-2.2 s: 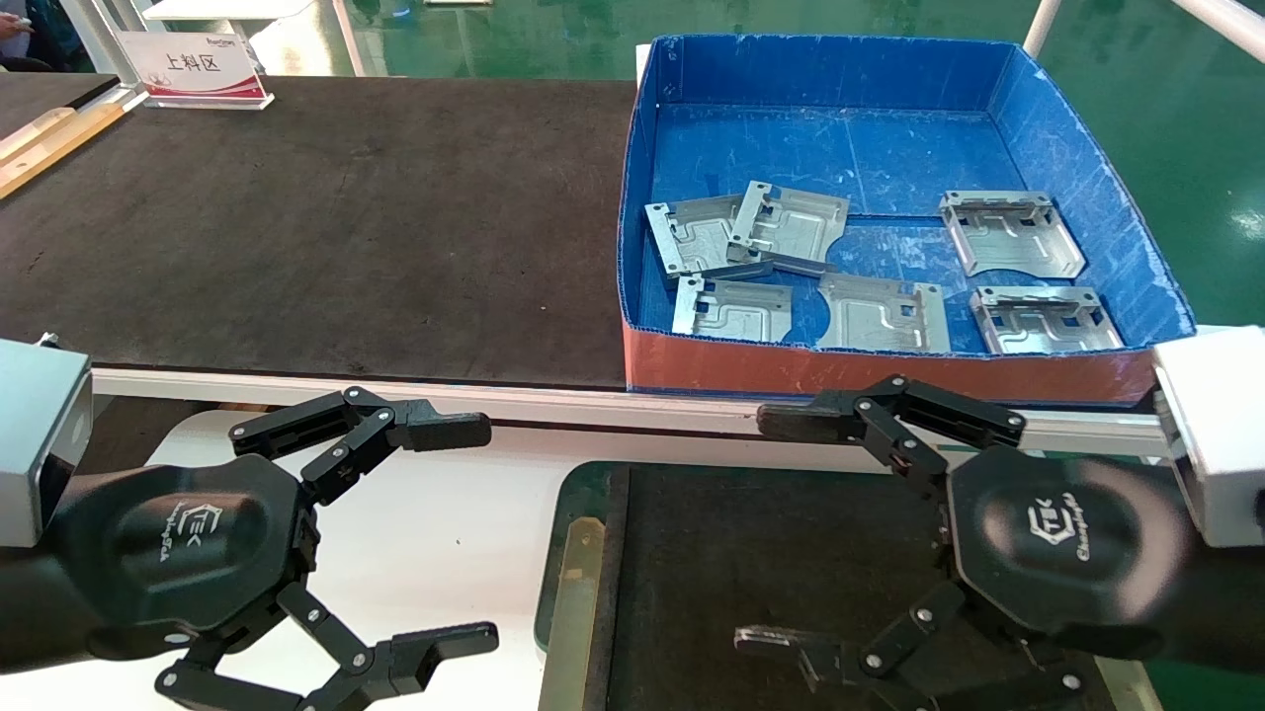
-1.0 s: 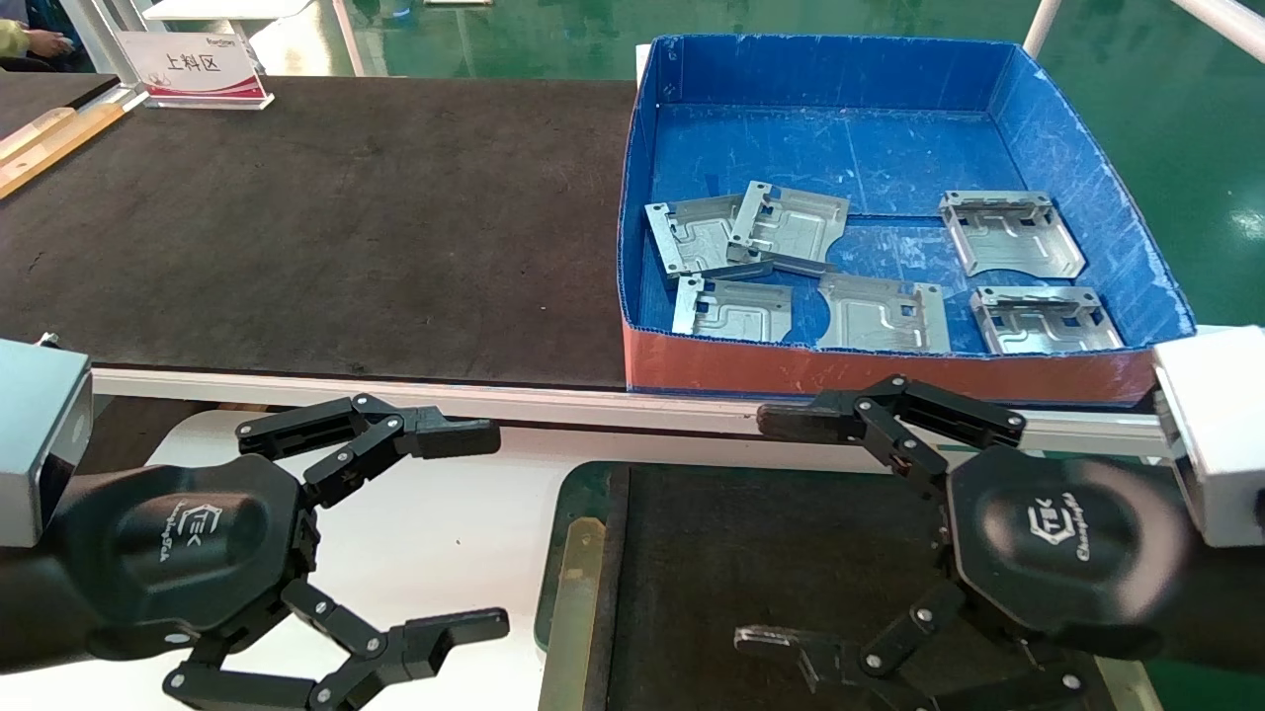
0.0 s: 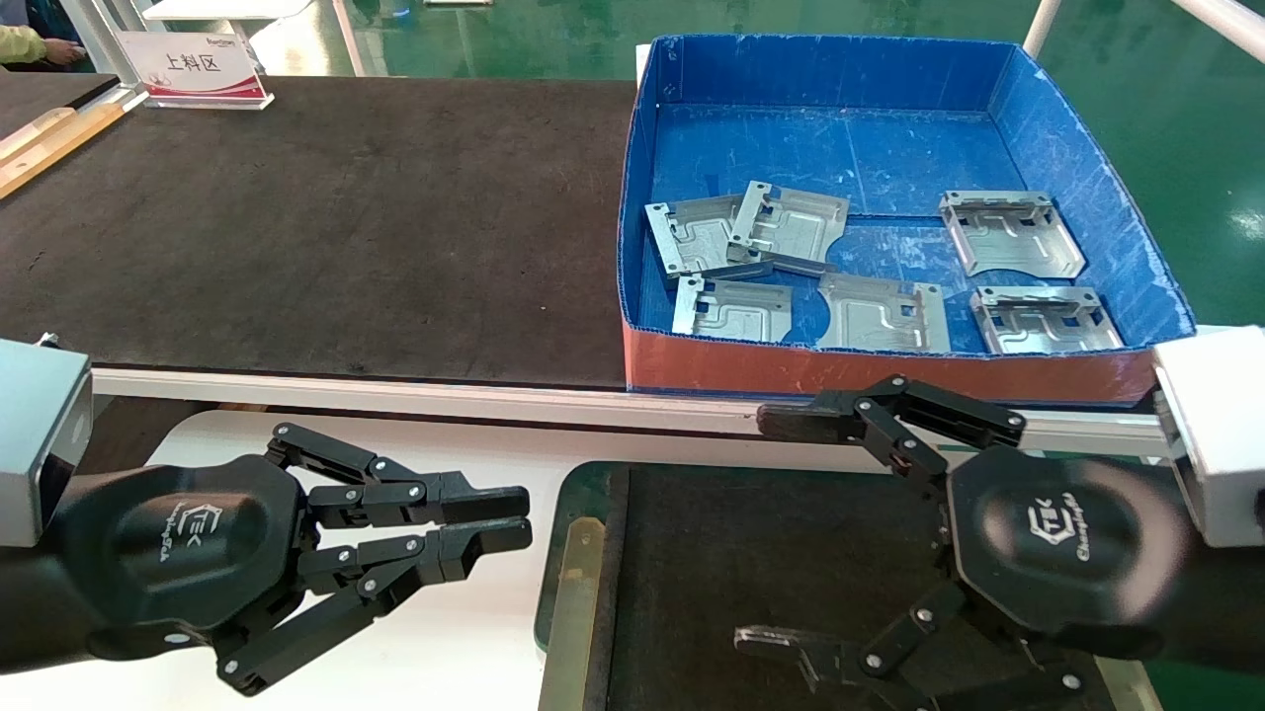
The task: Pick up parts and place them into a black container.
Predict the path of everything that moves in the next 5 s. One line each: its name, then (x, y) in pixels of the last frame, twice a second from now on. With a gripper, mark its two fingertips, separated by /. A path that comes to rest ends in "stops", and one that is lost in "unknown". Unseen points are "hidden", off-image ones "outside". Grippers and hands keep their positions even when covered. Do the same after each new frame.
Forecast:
robot's left gripper: (514, 465)/(512, 433) (514, 453)/(514, 445) (514, 462)/(513, 437) (508, 493)/(505, 410) (490, 527)/(488, 385) (483, 538)/(481, 378) stops
robot's right gripper: (780, 563)/(792, 394) (780, 563)/(792, 394) (794, 507)/(809, 353) (870, 250)/(915, 166) (950, 110)/(1021, 60) (995, 81)/(1075, 55) (1001, 102)/(1079, 90) (977, 127)/(1052, 118) (963, 156)/(1036, 148) (953, 171)/(1021, 162) (952, 173)/(1000, 166)

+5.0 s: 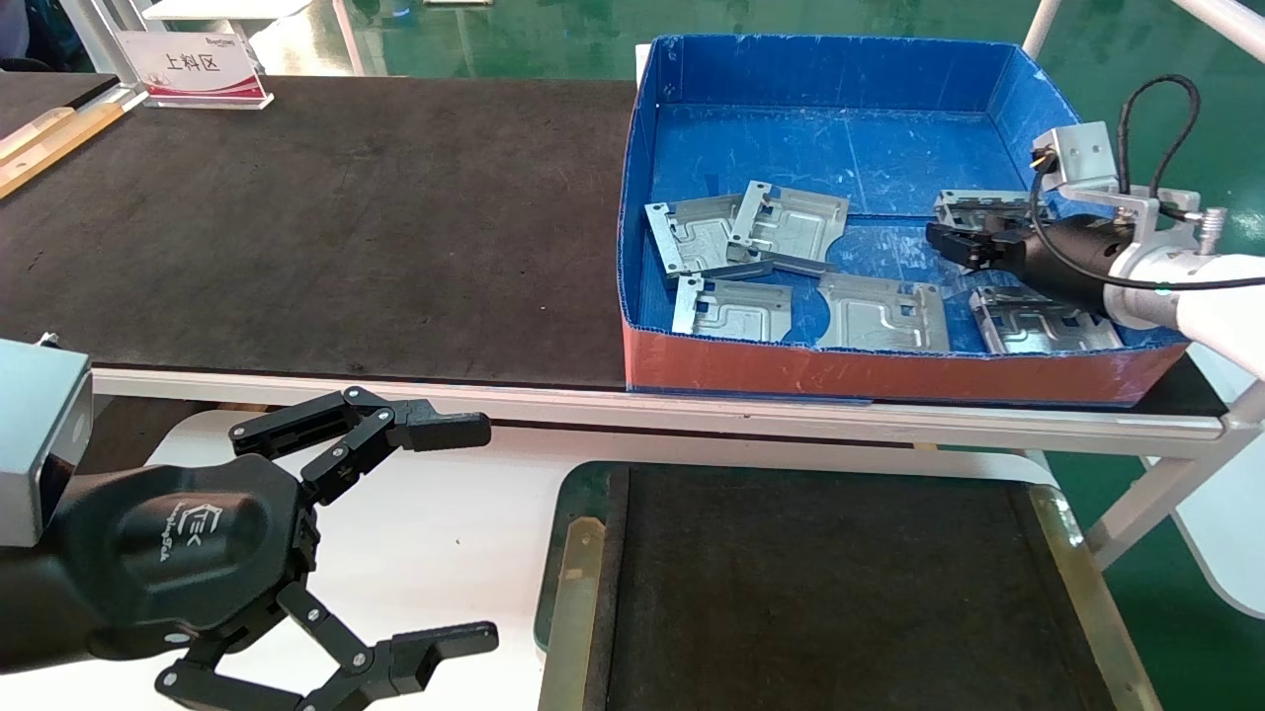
stamped metal plate: (1006, 233) (1010, 234) (1022, 234) (1032, 215) (1028, 174) (968, 147) (908, 226) (821, 484) (791, 636) (789, 644) (757, 619)
blue and red bin: (885, 221) (891, 223) (902, 225) (909, 225) stops
robot's right gripper: (952, 173)/(1000, 166) (968, 170)/(987, 167) (983, 169)/(988, 168) (999, 140)/(1003, 139) (1002, 92)/(1005, 91) (943, 85)/(946, 83) (917, 144)/(919, 141) (818, 473)/(818, 468) (786, 619)/(787, 614) (769, 631)/(769, 626) (744, 614)/(744, 610)

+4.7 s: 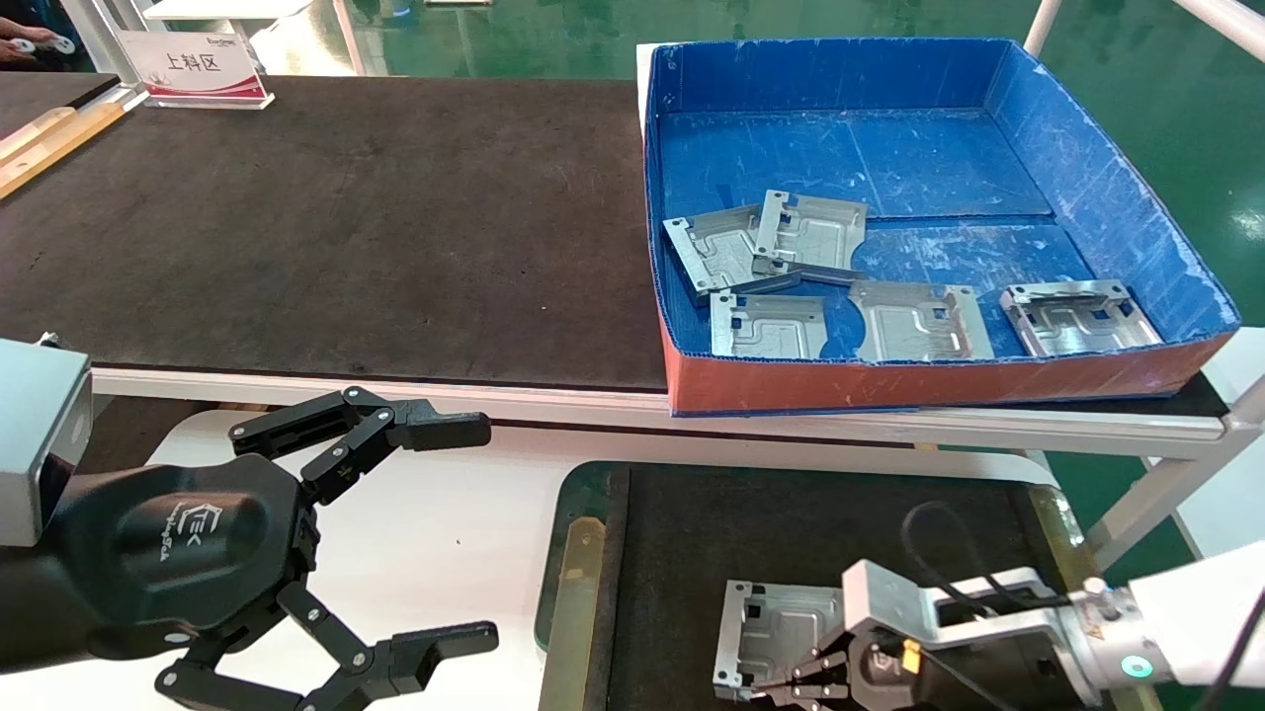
stamped metal plate: (785, 642) (739, 604) (712, 567) (695, 557) (682, 547) (680, 550) (674, 563) stops
robot's right gripper: (762, 628)/(763, 624) (728, 597)/(728, 593) (699, 562)/(699, 558) (683, 553)/(683, 549) (670, 538)/(670, 534) (665, 540)/(666, 536) (663, 541)/(664, 534) (672, 530)/(674, 500) (693, 495)/(695, 422) (717, 397)/(726, 279) (734, 365)/(748, 236)

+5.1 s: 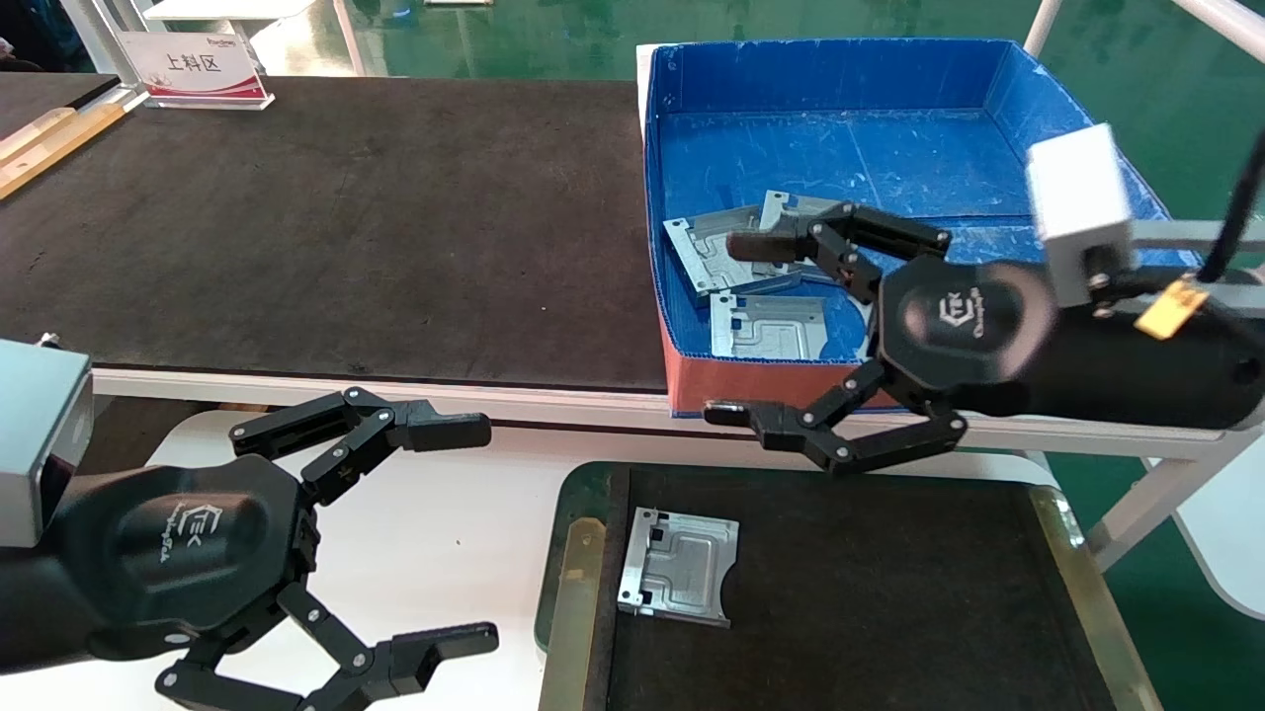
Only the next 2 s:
robot's right gripper: (732, 373)/(745, 243) (732, 418)/(744, 281) (744, 467)/(755, 320) (763, 519)/(773, 360) (781, 566)/(792, 395)

